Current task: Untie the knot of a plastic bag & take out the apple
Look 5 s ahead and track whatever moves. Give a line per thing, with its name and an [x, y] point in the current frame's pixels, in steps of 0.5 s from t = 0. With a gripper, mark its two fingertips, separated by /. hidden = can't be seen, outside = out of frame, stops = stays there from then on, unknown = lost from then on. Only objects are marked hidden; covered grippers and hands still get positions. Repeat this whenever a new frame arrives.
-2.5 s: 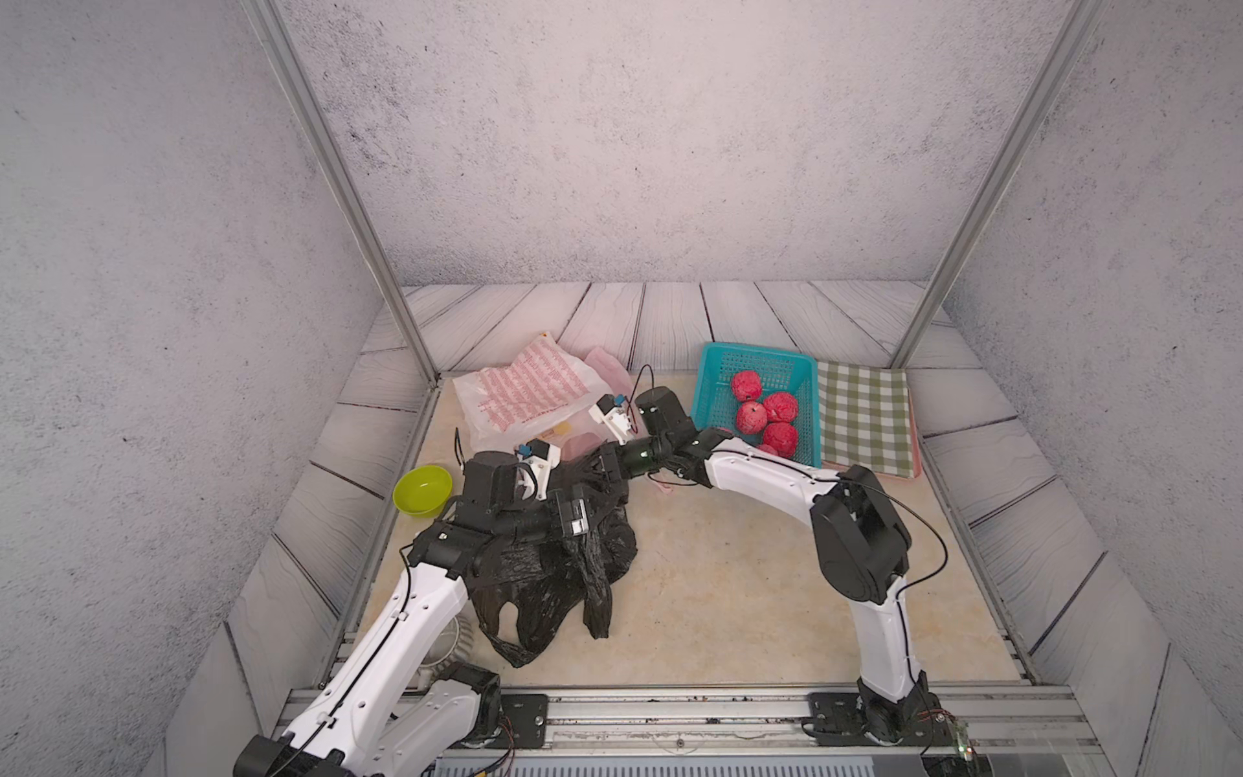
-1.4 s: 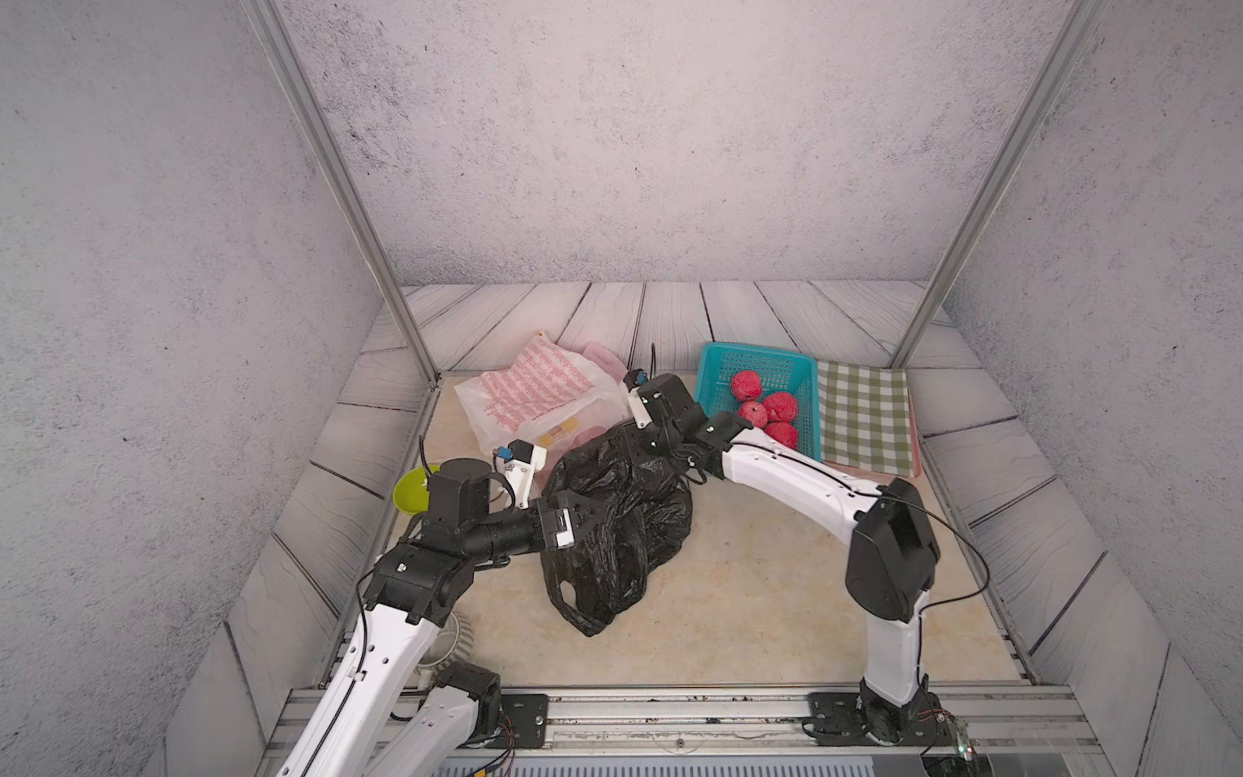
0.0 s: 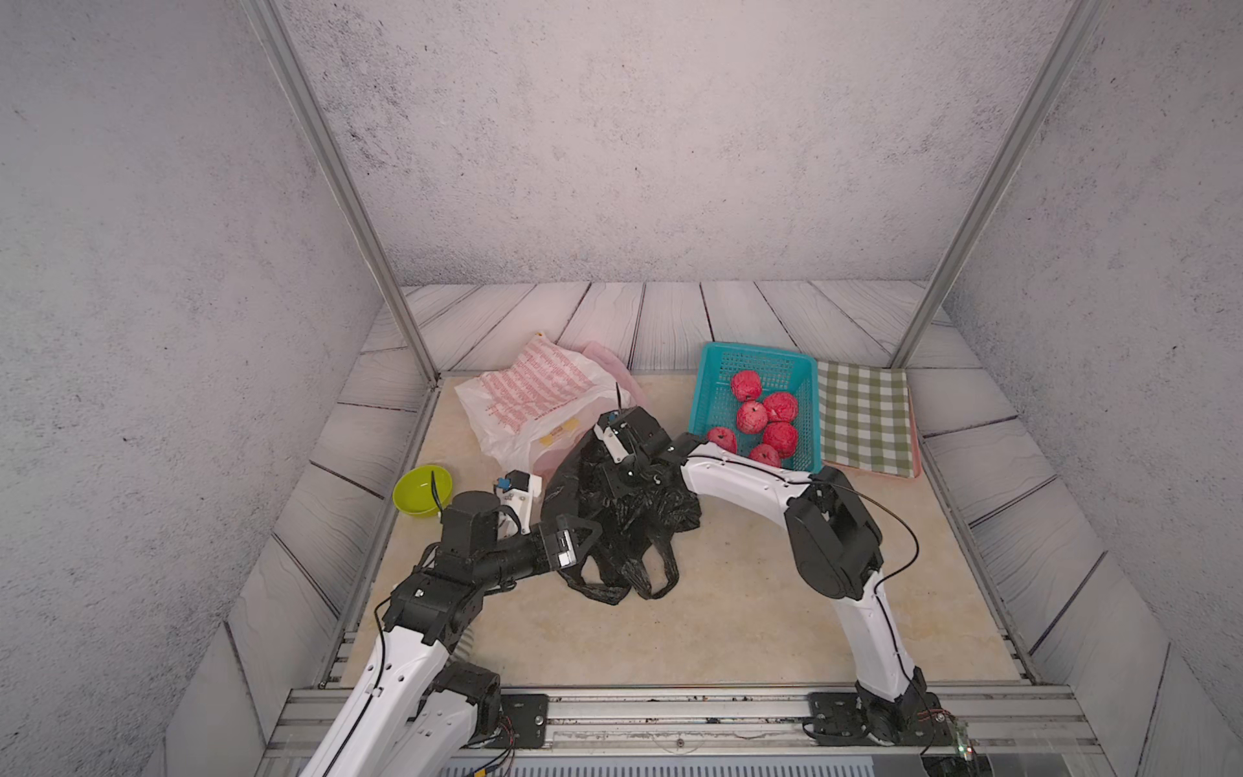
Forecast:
black plastic bag: [620, 507] [618, 501] [618, 501] [618, 501] [604, 509] [597, 512] [594, 513] [593, 513] stops
teal plastic basket: [754, 412] [754, 416] [754, 414] [765, 454] [742, 483] stops
red apple: [746, 387] hidden [746, 387] [756, 419] [725, 444] [708, 456] [699, 462] stops
red apple: [781, 408] hidden [781, 408] [787, 442] [762, 464] [755, 469] stops
red apple: [752, 416] [748, 422] hidden hidden hidden hidden [730, 491] stops
red apple: [779, 437] [779, 443] hidden hidden hidden hidden [767, 513] stops
red apple: [721, 443] [721, 445] [730, 451] [737, 498] [718, 538] [716, 547] stops
red apple: [765, 458] [765, 458] [761, 456] [776, 505] [760, 540] [758, 546] stops
robot's left gripper: [565, 539]/[600, 527] [567, 526]/[600, 517] [566, 535]/[599, 530] [569, 539]/[601, 533] [565, 546]/[595, 544] [561, 548]/[593, 543] [557, 532]/[588, 522] [560, 542]/[589, 531] [560, 542]/[591, 530] [512, 500]/[558, 483] [480, 500]/[529, 483]
robot's right gripper: [592, 485]/[612, 476] [665, 397]/[704, 391] [685, 433]/[712, 429] [697, 480]/[725, 475] [666, 526]/[694, 516] [654, 499]/[699, 481] [799, 473]/[853, 476] [835, 533]/[879, 560] [829, 533]/[870, 559] [866, 488]/[922, 513] [853, 501]/[907, 522]

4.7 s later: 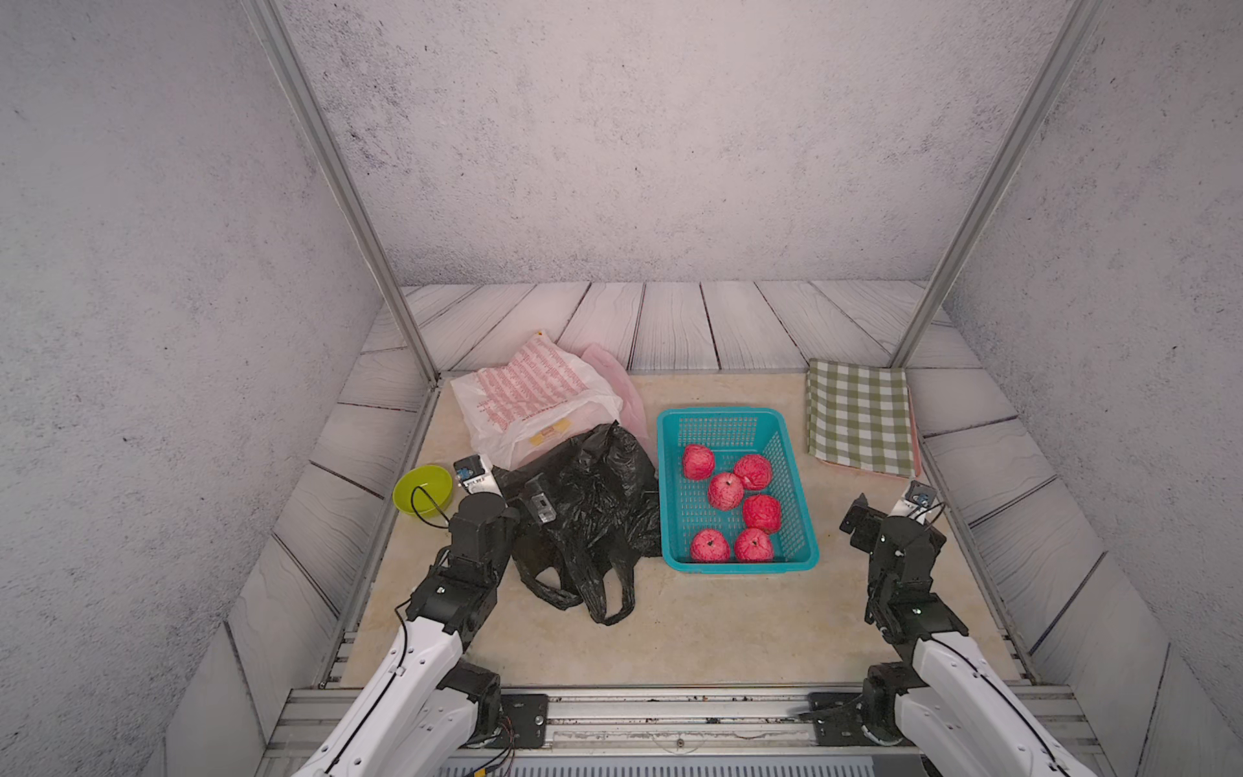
black plastic bag: [585, 513] [583, 515] [580, 515] [577, 515] [578, 515] [580, 516] [559, 512] stops
robot's left gripper: [495, 495]/[543, 477] [473, 505]/[525, 489] [463, 507]/[517, 493] [442, 519]/[498, 500] [437, 531]/[489, 509] [444, 502]/[495, 483] [423, 503]/[468, 471] [412, 530]/[444, 491] [426, 504]/[462, 481] [424, 505]/[460, 482] [412, 535]/[448, 499]
robot's right gripper: [863, 497]/[918, 520] [853, 495]/[906, 516] [844, 478]/[897, 494] [816, 476]/[867, 482] stops

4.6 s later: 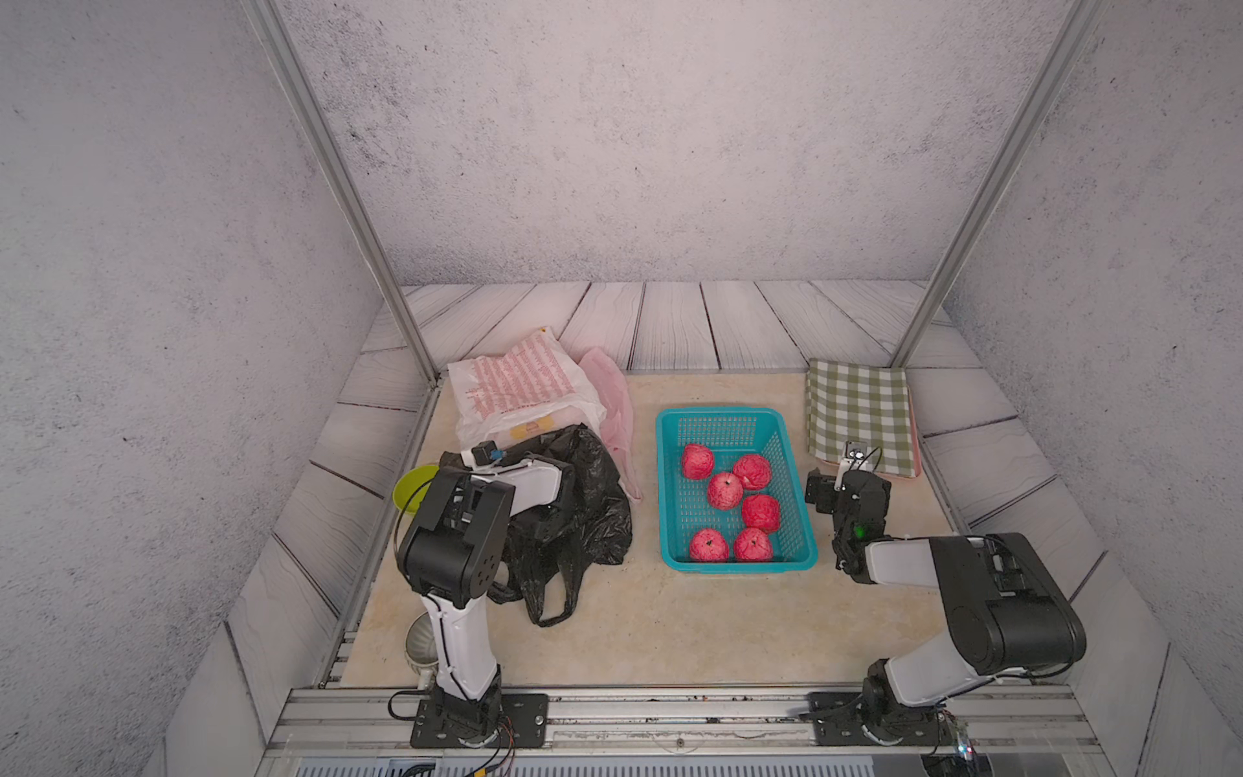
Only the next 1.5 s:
robot's left gripper: [423, 505]/[459, 479] [426, 528]/[468, 502] [445, 491]/[495, 478] [479, 471]/[526, 470]

